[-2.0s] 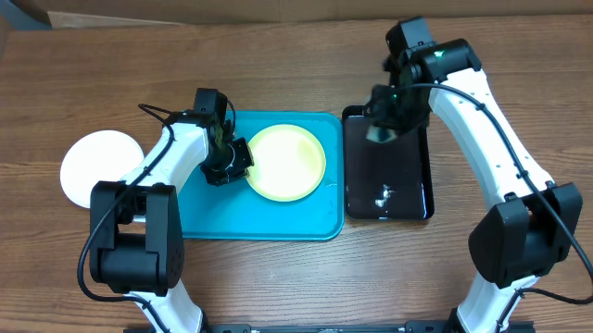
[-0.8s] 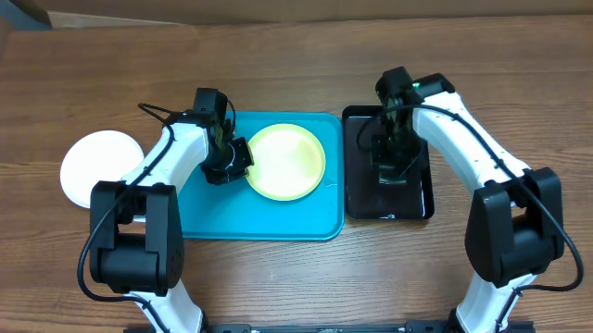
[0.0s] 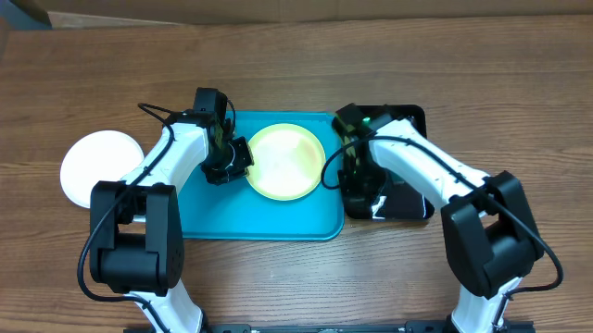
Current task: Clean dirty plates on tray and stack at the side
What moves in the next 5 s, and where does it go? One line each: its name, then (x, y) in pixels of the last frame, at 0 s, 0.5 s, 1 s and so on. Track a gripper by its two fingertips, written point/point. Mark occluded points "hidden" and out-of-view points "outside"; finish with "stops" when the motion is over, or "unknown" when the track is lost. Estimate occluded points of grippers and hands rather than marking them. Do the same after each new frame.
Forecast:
yellow plate: (285, 162) (285, 162) (285, 162) (285, 162) (285, 161) (284, 160) (282, 160) (278, 162) (268, 134) (309, 103) (365, 129)
robot's left gripper: (246, 173)/(247, 173) (246, 173)/(247, 173) (246, 173)/(247, 173) (246, 173)/(247, 173) (246, 173)/(247, 173) (239, 172)/(245, 170) (238, 170)/(244, 168) (239, 170)/(239, 170) (227, 136)/(227, 136) (267, 98)/(267, 98) (323, 110)/(323, 110)
robot's right gripper: (358, 209)/(358, 209) (357, 218)/(357, 218) (357, 218)/(357, 218) (356, 220)/(356, 220) (356, 220)/(358, 219) (395, 139)/(401, 140) (458, 111)/(471, 118) (505, 107)/(544, 134) (535, 114)/(573, 145) stops

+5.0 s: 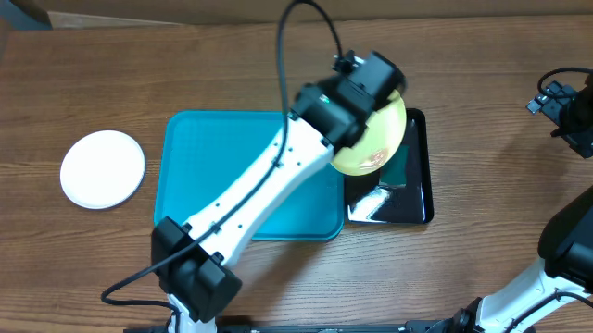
yellow plate: (365, 129) (379, 120) (395, 129) (359, 102) (204, 83) (147, 122) (91, 161) (101, 168) stops
robot's left gripper: (323, 110)/(323, 110) (346, 111)/(346, 111) (368, 117)/(368, 117) (315, 107)/(315, 107) (155, 111)/(155, 111) (66, 182)/(66, 181) (67, 195)/(68, 194) (88, 181)/(104, 154) (147, 143)/(179, 120) (160, 140)/(193, 119) (160, 140)/(193, 119)
robot's right gripper: (535, 114)/(573, 145) (535, 114)/(573, 145) (535, 114)/(573, 145) (535, 114)/(573, 145) (535, 114)/(573, 145) (535, 114)/(573, 145) (535, 114)/(573, 145) (535, 114)/(573, 145) (535, 114)/(573, 145) (535, 114)/(573, 145) (510, 88)/(554, 115)

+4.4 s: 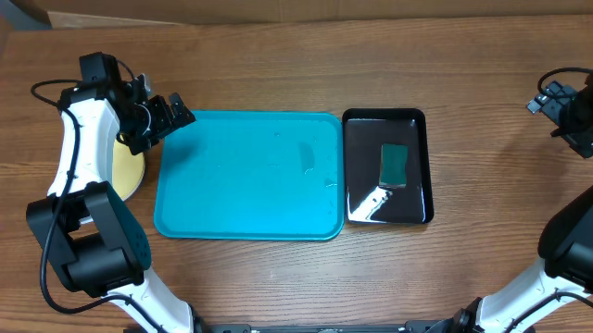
robot's left gripper: (160, 140)/(193, 119) (160, 140)/(193, 119) (160, 140)/(193, 119) (159, 140)/(193, 119) (159, 140)/(193, 119) (159, 140)/(193, 119) (159, 140)/(193, 119) (159, 140)/(193, 119) (159, 140)/(193, 119) (190, 108)/(235, 101) (161, 128)/(218, 128)
robot's right gripper: (535, 114)/(573, 145) (523, 104)/(563, 133) (448, 87)/(510, 94) (544, 165)/outside (468, 180)/(518, 173) (442, 185)/(487, 188) stops

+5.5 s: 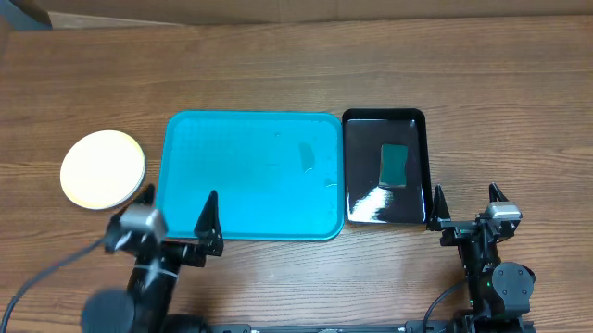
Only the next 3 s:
robot's left gripper: (153, 183)/(211, 189) (142, 179)/(205, 192) (157, 183)/(206, 181) (169, 198)/(215, 192) stops

